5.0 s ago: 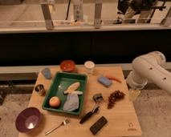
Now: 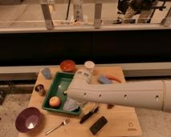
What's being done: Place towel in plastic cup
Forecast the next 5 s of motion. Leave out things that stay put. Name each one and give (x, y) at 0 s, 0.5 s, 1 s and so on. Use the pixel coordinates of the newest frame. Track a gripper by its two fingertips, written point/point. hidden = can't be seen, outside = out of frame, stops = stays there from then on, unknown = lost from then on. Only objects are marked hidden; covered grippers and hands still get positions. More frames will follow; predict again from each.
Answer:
robot's right gripper: (86, 112)/(75, 94) (82, 105)/(75, 96) (80, 103)/(75, 96) (80, 103)/(74, 96) (81, 104)/(73, 94) (83, 104)/(73, 91) (84, 106)/(72, 91) (84, 108)/(72, 93) (84, 110)/(72, 95) (84, 111)/(72, 96) (83, 112)/(72, 98)

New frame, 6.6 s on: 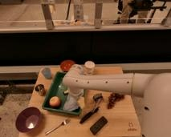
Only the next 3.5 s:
robot's right gripper: (82, 106)/(70, 93) (81, 106)/(69, 93) (76, 104)/(66, 90) (76, 104)/(67, 89) (76, 104)/(67, 89) (76, 104)/(67, 89) (76, 105)/(67, 90) (76, 106)/(67, 92)

